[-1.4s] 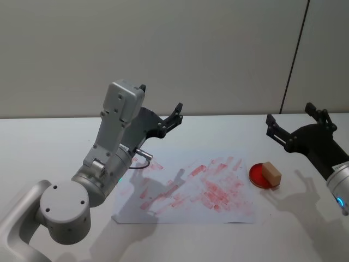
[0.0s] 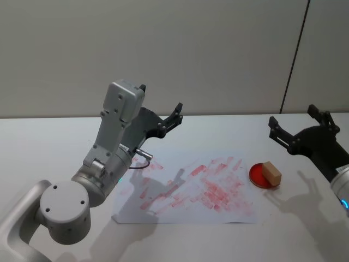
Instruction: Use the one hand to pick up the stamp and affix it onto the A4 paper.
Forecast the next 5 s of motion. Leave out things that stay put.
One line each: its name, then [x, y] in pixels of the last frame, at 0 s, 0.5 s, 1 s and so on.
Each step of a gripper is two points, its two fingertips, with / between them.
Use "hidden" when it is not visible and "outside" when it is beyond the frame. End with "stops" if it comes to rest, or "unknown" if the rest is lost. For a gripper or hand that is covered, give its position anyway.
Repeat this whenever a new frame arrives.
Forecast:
wooden stamp block: [271, 174] [271, 174] [271, 174] [271, 174] [271, 174] [271, 169] [270, 163] [252, 134] [212, 143] [202, 165] [193, 187]
robot's right gripper: [273, 120]/[309, 109] [287, 147]/[322, 134] [283, 165]/[315, 152] [267, 173]/[296, 159] [261, 174]/[283, 162] [265, 171]/[274, 166] [266, 160]/[273, 156] [247, 131]/[254, 127] [208, 141]/[214, 137] [187, 169]/[193, 164] [189, 185]/[194, 180]

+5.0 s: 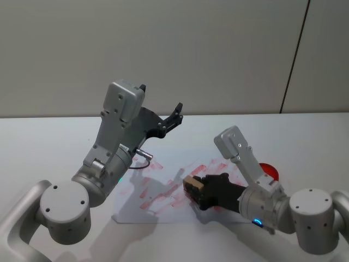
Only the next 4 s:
wooden stamp block: [193, 187] [194, 190] [206, 183] [235, 160] [263, 137] [284, 145] [275, 157] [271, 165] [267, 172]
robot's right gripper: [189, 185]/[194, 180] [192, 194]/[197, 189] [191, 188]/[196, 183] [208, 146]/[215, 142] [260, 136]/[266, 133] [279, 144]/[286, 141] [271, 156]/[278, 153] [265, 164]/[277, 157] [257, 169]/[283, 156]

